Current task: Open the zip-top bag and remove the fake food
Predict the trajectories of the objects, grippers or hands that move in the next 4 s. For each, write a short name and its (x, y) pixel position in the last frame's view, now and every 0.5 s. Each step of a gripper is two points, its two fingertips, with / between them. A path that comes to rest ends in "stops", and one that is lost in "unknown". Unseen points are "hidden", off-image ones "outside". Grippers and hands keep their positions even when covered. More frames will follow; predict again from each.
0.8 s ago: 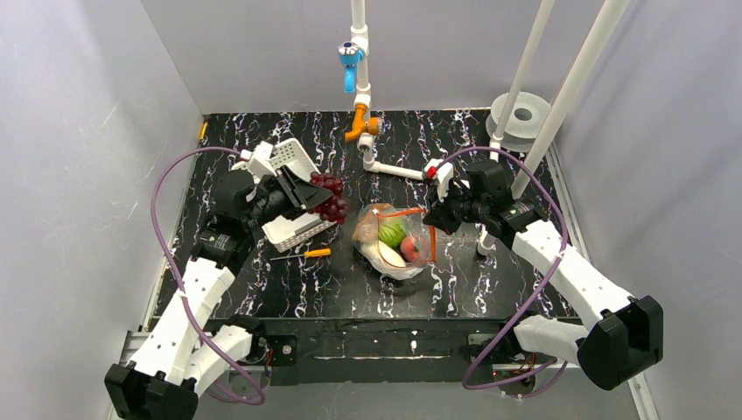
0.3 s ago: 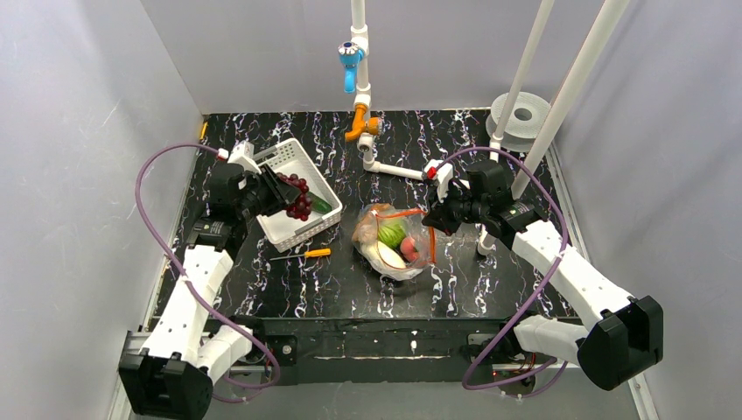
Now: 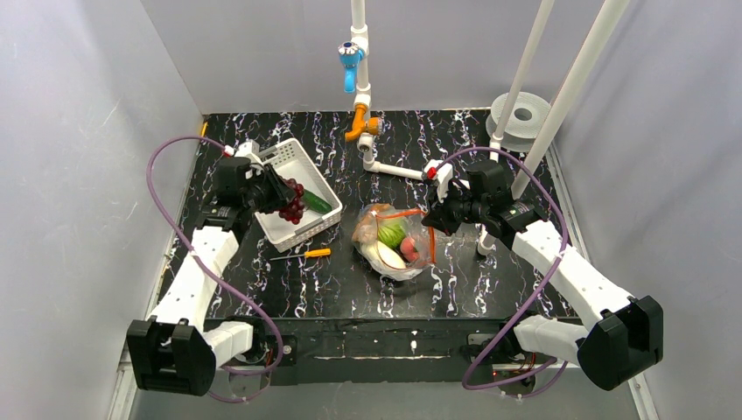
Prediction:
robot's left gripper: (289, 194)/(294, 192) (287, 201)/(292, 199) (275, 199)/(295, 189) (271, 189)/(296, 173) (289, 202)/(307, 185) (322, 221)/(336, 207) (352, 242)/(369, 233) (377, 262)/(403, 252) (378, 264)/(411, 249)
robot's right gripper: (423, 220)/(423, 220) (422, 221)/(422, 221) (422, 221)/(422, 221) (420, 223)/(420, 223) (419, 225)/(419, 225) (417, 227)/(417, 227) (414, 232)/(414, 232) stops

